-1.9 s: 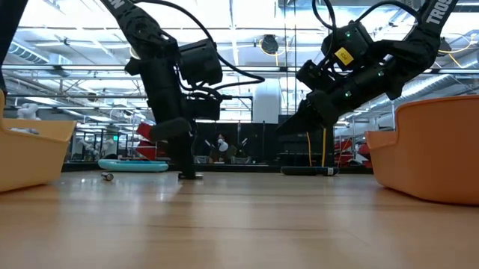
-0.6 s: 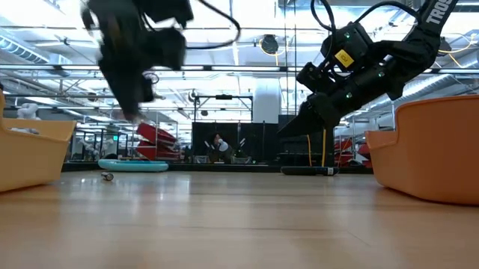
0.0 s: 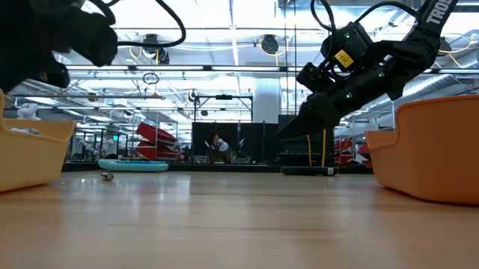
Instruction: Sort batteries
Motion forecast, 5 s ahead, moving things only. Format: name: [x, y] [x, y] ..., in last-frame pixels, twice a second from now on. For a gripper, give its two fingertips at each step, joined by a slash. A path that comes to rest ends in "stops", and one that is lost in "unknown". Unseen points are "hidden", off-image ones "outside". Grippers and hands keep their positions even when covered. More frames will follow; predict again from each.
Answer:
silver battery: [107, 176] [107, 176] [107, 176] [107, 176] [107, 176] [108, 176] [110, 176] [123, 176] [159, 176] [193, 176] [225, 176]
robot's left gripper: outside [13, 106]/[8, 99] [139, 105]/[135, 102] [134, 151]/[124, 153] [120, 173]/[102, 180] [116, 177]/[98, 183] [112, 178]/[100, 182] [116, 179]/[114, 180] [135, 149]/[135, 149] [192, 147]/[191, 151] [213, 159]/[215, 163]
robot's right gripper: [277, 135]/[277, 135] [277, 135]/[277, 135] [276, 134]/[277, 134] [276, 134]/[277, 134] [276, 133]/[276, 133] [276, 134]/[276, 133] [276, 134]/[276, 133] [276, 134]/[276, 133] [276, 133]/[276, 133] [273, 133]/[274, 133] [252, 155]/[250, 151]

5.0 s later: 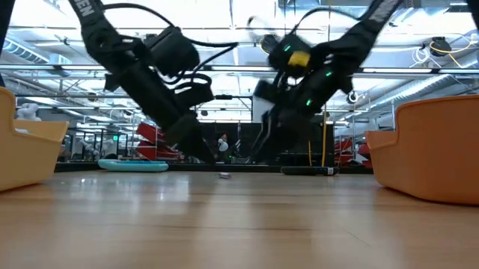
silver battery: [225, 176] [249, 176] [249, 176] [250, 175] [252, 175] [255, 175] stops
robot's left gripper: [213, 159]/[215, 163] [204, 163]/[208, 167] [206, 161]/[211, 165] stops
robot's right gripper: [252, 155]/[250, 151] [258, 179]/[254, 174] [257, 178]/[253, 174] [261, 169]/[257, 165] [261, 168]/[252, 163] [262, 174]/[254, 170] [264, 173]/[256, 170] [266, 173]/[258, 171] [265, 183]/[257, 181] [261, 179]/[253, 177] [266, 181]/[259, 179]

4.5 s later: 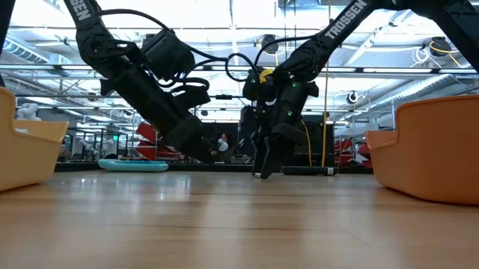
silver battery: [257, 175] [258, 175] [258, 175] [258, 175] [256, 173] [247, 157] [240, 137] [239, 116] [241, 108] [241, 106] [228, 101]
robot's left gripper: [209, 160]/[214, 163] [210, 161]/[214, 163] [210, 160]/[214, 163] [211, 160]/[214, 163] [214, 154]/[210, 165] [222, 145]/[215, 159] [239, 128]/[232, 142] [246, 117]/[240, 129] [248, 112]/[246, 118] [248, 114]/[246, 117] [239, 120]/[238, 123]
robot's right gripper: [261, 179]/[253, 177] [266, 181]/[259, 179] [265, 181]/[259, 179] [263, 181]/[257, 179] [259, 173]/[254, 173] [248, 151]/[243, 158] [239, 129]/[233, 140] [236, 104]/[229, 117] [240, 100]/[232, 113] [243, 90]/[229, 119] [270, 103]/[262, 123]

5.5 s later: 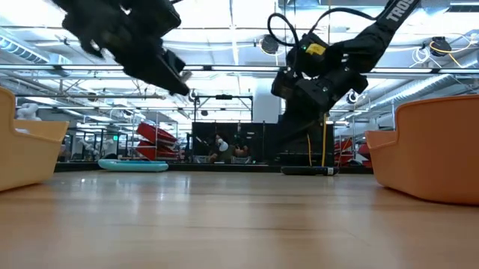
silver battery: [184, 77] [52, 74] [18, 90] hidden hidden hidden hidden hidden hidden hidden hidden
yellow plastic bin: [27, 146] [27, 146] [27, 146] [27, 146] [27, 146] [30, 145] [34, 145] [41, 144] [50, 144] [62, 145] [65, 146]
robot's left gripper: [189, 93]/[187, 92] [39, 80]/[36, 73] outside outside outside [30, 167]/[20, 167] [64, 164]/[55, 166] [69, 176]/[61, 178] [90, 180]/[85, 182] [127, 173]/[121, 176] [104, 132]/[99, 133]
robot's right gripper: [269, 139]/[267, 148] [251, 124]/[251, 129] [253, 126]/[252, 130] [253, 126]/[252, 130] [253, 126]/[252, 130] [253, 126]/[252, 130] [253, 126]/[252, 130] [253, 126]/[252, 130] [253, 127]/[252, 131] [254, 128]/[253, 132] [258, 134]/[258, 136]

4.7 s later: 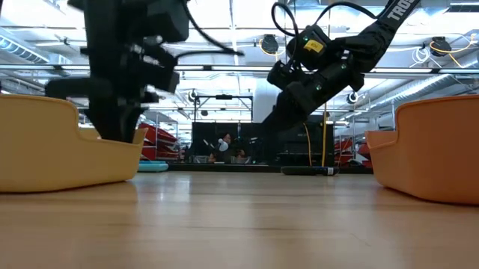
robot's left gripper: [126, 160]/[121, 162] [91, 123]/[86, 122] [144, 56]/[142, 52] [136, 61]/[135, 58] [136, 61]/[135, 57] [131, 66]/[130, 62] [124, 67]/[123, 62] [122, 67]/[121, 63] [122, 77]/[121, 72] [122, 59]/[120, 54] [119, 59]/[117, 52]
robot's right gripper: [255, 131]/[255, 134] [275, 116]/[273, 118] [286, 75]/[284, 84] [319, 51]/[319, 62] [343, 43]/[340, 57] [347, 54]/[345, 67] [358, 45]/[355, 60] [368, 46]/[368, 59] [368, 45]/[370, 59] stops

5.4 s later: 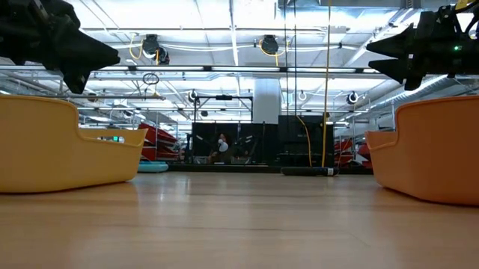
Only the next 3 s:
robot's right gripper: [368, 47]/[370, 62] [370, 44]/[365, 62] [385, 30]/[368, 50] stops

